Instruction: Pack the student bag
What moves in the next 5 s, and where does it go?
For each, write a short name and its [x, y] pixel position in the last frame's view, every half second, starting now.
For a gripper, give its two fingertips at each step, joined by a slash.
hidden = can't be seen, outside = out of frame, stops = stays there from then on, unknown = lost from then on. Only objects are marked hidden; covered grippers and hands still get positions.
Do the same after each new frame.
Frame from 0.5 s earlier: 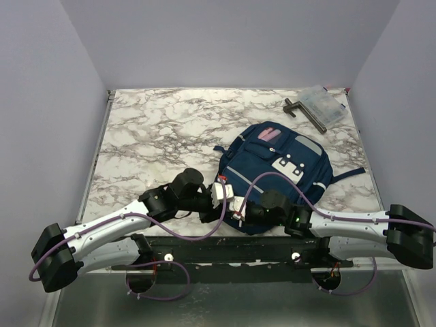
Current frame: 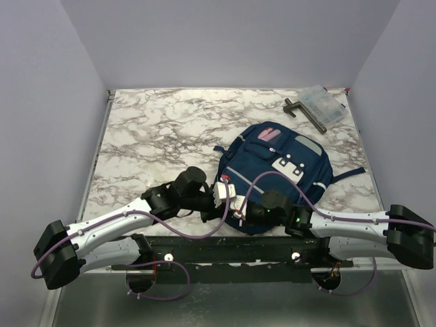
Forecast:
navy blue backpack: [274, 176] [274, 176] [273, 176] [273, 176] [273, 176] [273, 176] [274, 176] [278, 176] [281, 179] [281, 181] [282, 185]
robot's left gripper: [228, 213]/[229, 215] [229, 210]/[230, 215] [229, 213]/[229, 213] [227, 213]/[227, 213] [223, 215]/[223, 215] [224, 214]/[224, 214] [216, 204]/[216, 204] [224, 184]/[224, 184] [229, 197]/[229, 197] [223, 185]/[223, 185] [229, 165]/[229, 165]
robot's right gripper: [224, 214]/[224, 214] [226, 213]/[226, 213] [226, 213]/[226, 212] [232, 214]/[234, 201] [232, 218]/[233, 204] [237, 224]/[239, 208] [246, 214]/[246, 214] [264, 221]/[265, 206] [231, 215]/[235, 197] [238, 208]/[238, 208] [247, 217]/[247, 217]

